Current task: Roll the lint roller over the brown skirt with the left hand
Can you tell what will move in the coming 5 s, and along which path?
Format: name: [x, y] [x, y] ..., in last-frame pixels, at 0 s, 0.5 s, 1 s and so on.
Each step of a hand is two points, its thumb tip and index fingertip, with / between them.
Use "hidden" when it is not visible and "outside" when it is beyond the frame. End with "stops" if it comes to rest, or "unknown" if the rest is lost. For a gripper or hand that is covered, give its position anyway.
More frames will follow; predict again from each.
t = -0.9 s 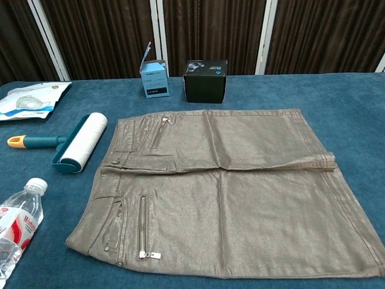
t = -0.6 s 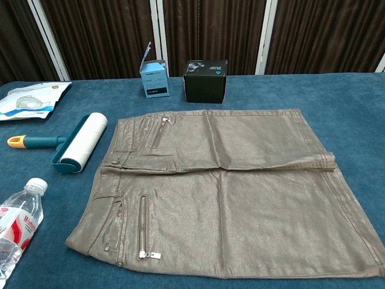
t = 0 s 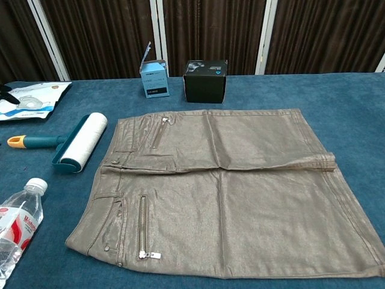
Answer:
teal lint roller with white roll: [71, 143] [71, 143] [72, 143] [75, 134] [99, 122] [133, 122] [158, 140] [212, 163] [238, 177] [185, 154] [116, 138]
left five-fingered robot hand: [1, 144]/[19, 103] [32, 151]/[51, 128] [50, 146]/[62, 129] [56, 140]/[64, 126] [78, 124]/[88, 112] [108, 115]/[121, 105] [134, 129]/[147, 121] [186, 151]/[199, 142] [210, 163]/[224, 154] [159, 144]/[172, 137] [94, 134]/[107, 125]

